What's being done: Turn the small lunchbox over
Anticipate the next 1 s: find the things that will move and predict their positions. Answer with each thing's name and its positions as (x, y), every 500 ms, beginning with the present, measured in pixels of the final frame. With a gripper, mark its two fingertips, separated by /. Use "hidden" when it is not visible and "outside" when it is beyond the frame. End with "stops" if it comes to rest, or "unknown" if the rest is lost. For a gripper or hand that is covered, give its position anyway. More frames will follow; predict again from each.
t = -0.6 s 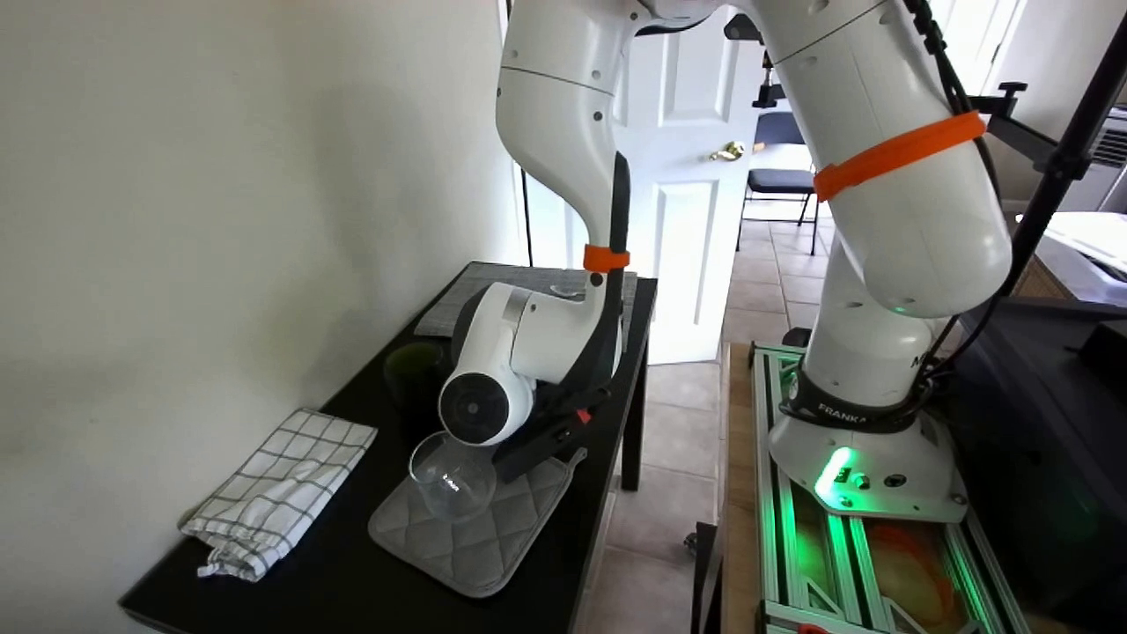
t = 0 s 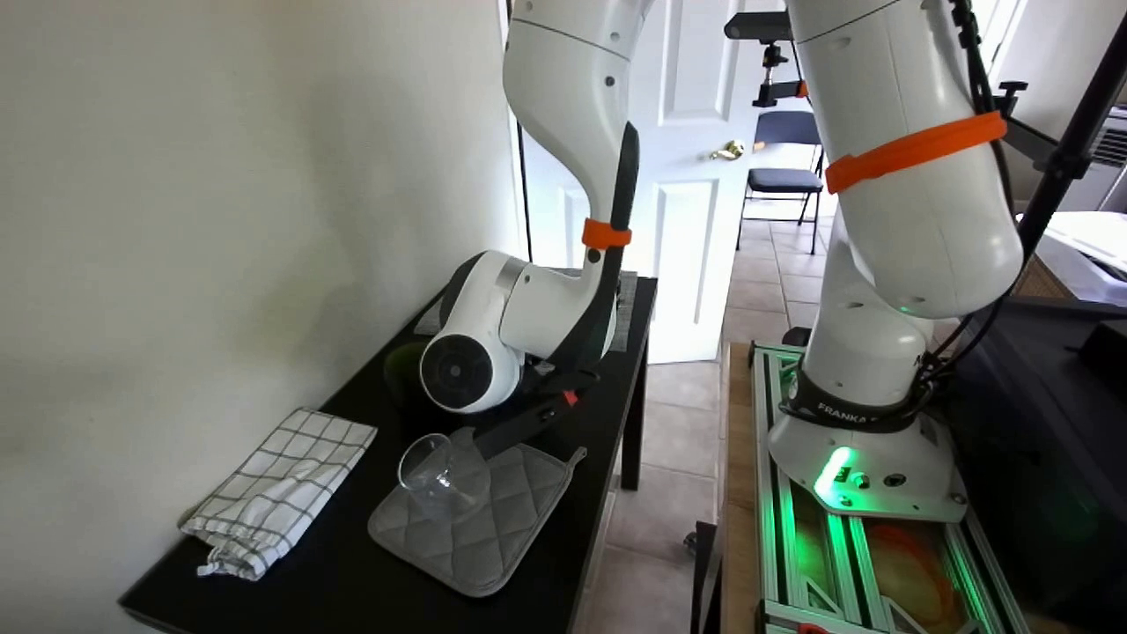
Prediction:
gripper: (529, 360)/(484, 382) (545, 351)/(497, 373) (558, 334)/(510, 356)

